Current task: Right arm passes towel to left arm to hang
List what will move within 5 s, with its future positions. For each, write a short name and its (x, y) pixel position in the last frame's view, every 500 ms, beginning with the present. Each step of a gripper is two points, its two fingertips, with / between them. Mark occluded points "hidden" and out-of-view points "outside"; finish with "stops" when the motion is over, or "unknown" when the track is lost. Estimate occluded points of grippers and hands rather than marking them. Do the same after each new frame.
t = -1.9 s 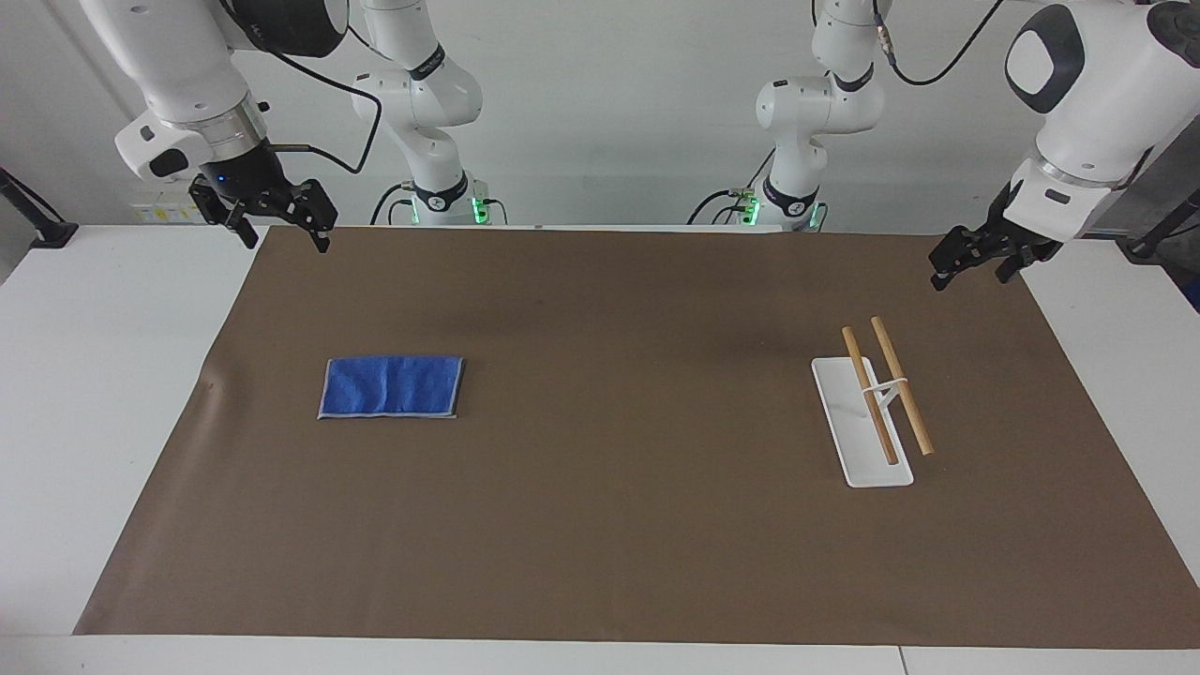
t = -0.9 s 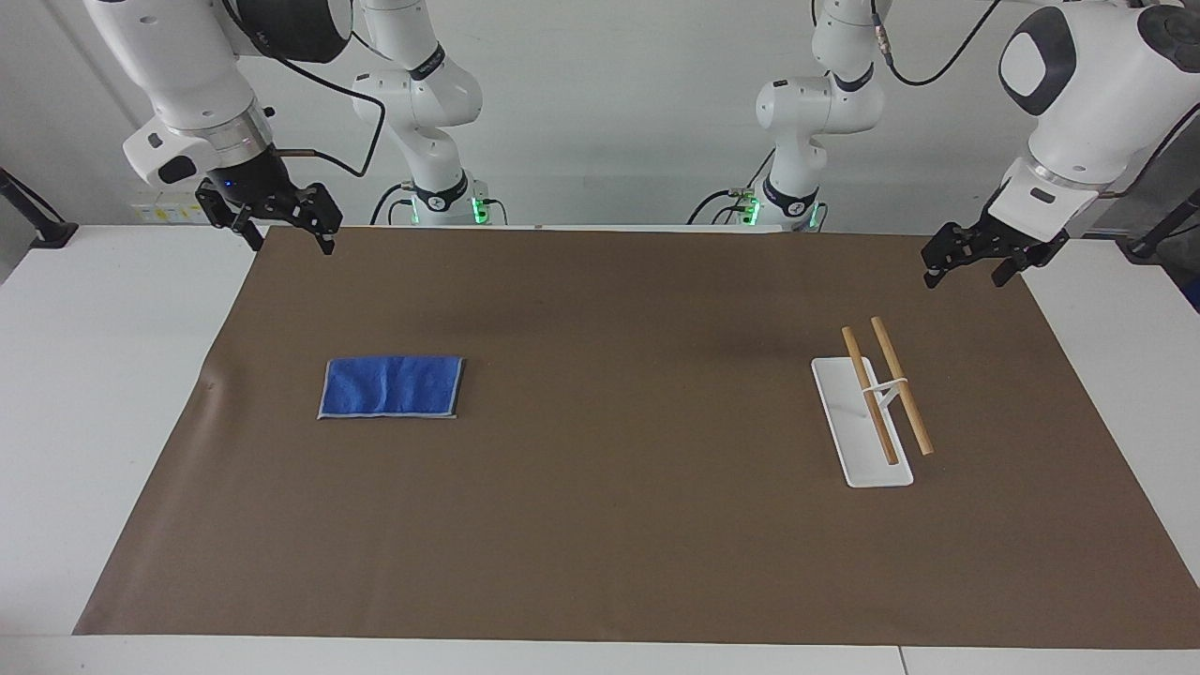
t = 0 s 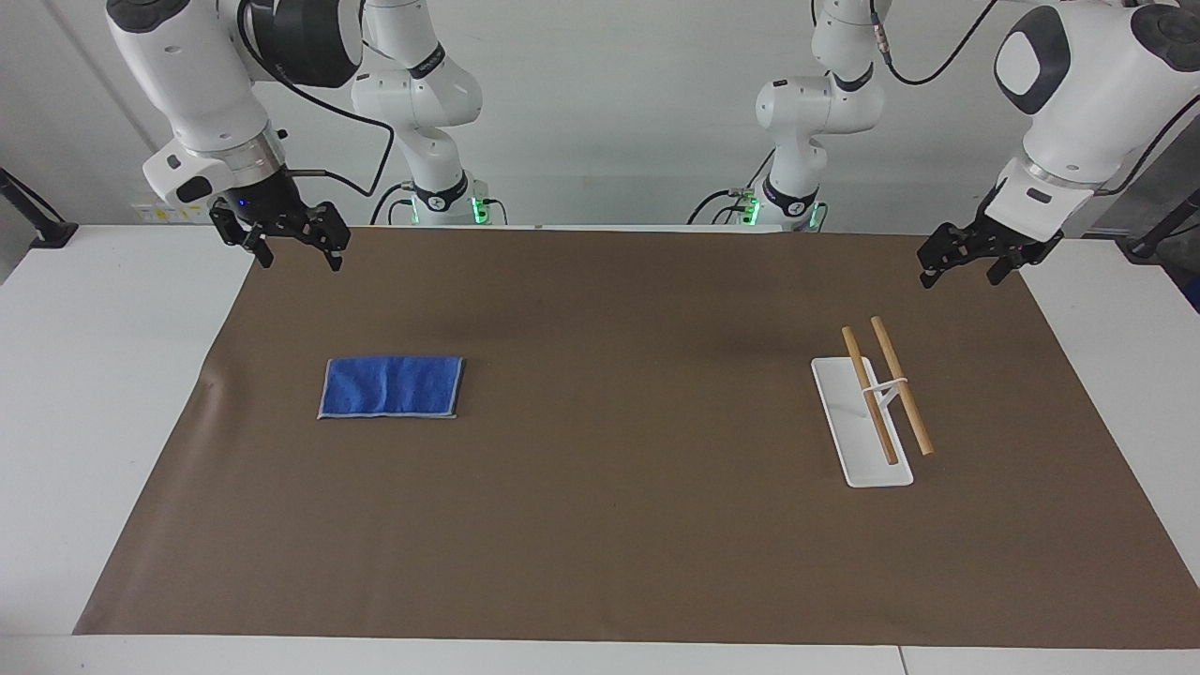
blue towel: (390, 386) (390, 386) (390, 386) (390, 386) (390, 388) (403, 392) (426, 401) (473, 400) (527, 378) (592, 363) (664, 351)
robot's left gripper: (930, 283)/(992, 279) (931, 283)/(992, 279) (937, 283)/(998, 278) (937, 283)/(998, 278) (936, 283)/(997, 278) (937, 285)/(999, 280) (939, 286)/(1000, 281) (896, 304)/(954, 293) (865, 328)/(891, 302) (828, 337)/(835, 305) (760, 340)/(758, 311)
robot's right gripper: (271, 263)/(335, 266) (308, 331)/(365, 333) (335, 382)/(388, 380) (344, 388)/(395, 385) (350, 391)/(398, 388) (378, 395)/(387, 394) (402, 393)/(410, 393) (457, 380)/(466, 380) (514, 365)/(521, 364) (573, 353)/(575, 353) (650, 343)/(651, 344)

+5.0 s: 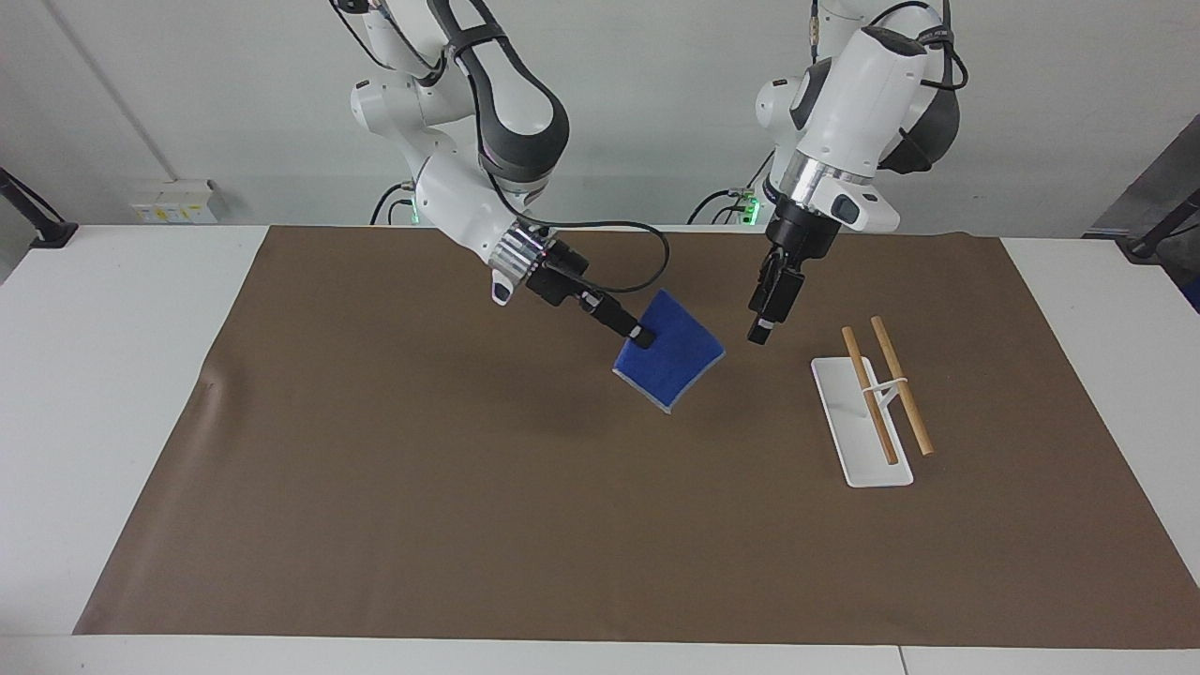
blue towel: (668, 351) (683, 340) (686, 338) (686, 341) (761, 380) (824, 391) (885, 397) (900, 394) (886, 394) (880, 394) (877, 386)
robot's left gripper: (759, 340)/(757, 312) (732, 361)/(731, 333) (725, 363)/(724, 348) (727, 360)/(727, 359) (777, 376)/(777, 375) (861, 392)/(861, 391) (947, 396)/(947, 395) (975, 384)/(975, 384) (942, 373)/(942, 372) (921, 367)/(921, 363) (928, 371)/(934, 345)
robot's right gripper: (650, 343)/(652, 344) (668, 334)/(668, 336) (673, 331)/(673, 333) (671, 332)/(671, 334) (643, 347)/(645, 351) (570, 382)/(594, 379) (464, 412)/(513, 405) (377, 391)/(436, 389) (311, 306)/(374, 311) (302, 245)/(366, 250) (299, 248)/(363, 253)

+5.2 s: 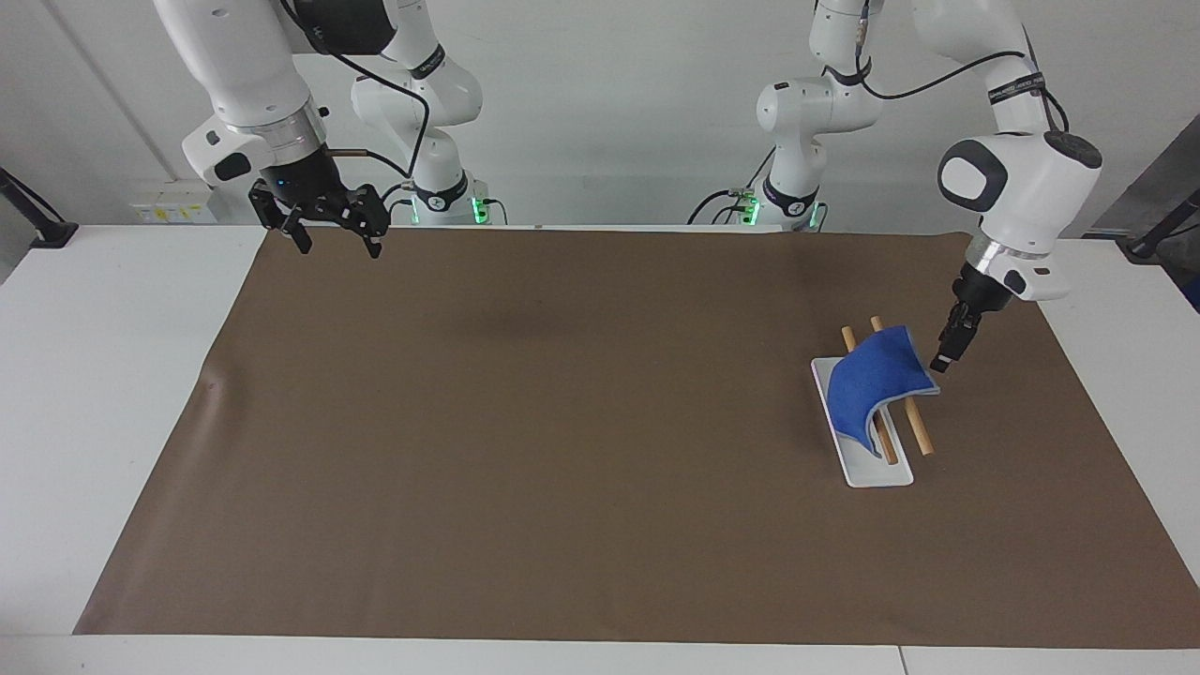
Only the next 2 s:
robot's left gripper: (939, 369)/(946, 343) (944, 357)/(961, 338) (974, 322)/(995, 306) (978, 263)/(1013, 248) (939, 250)/(984, 239)

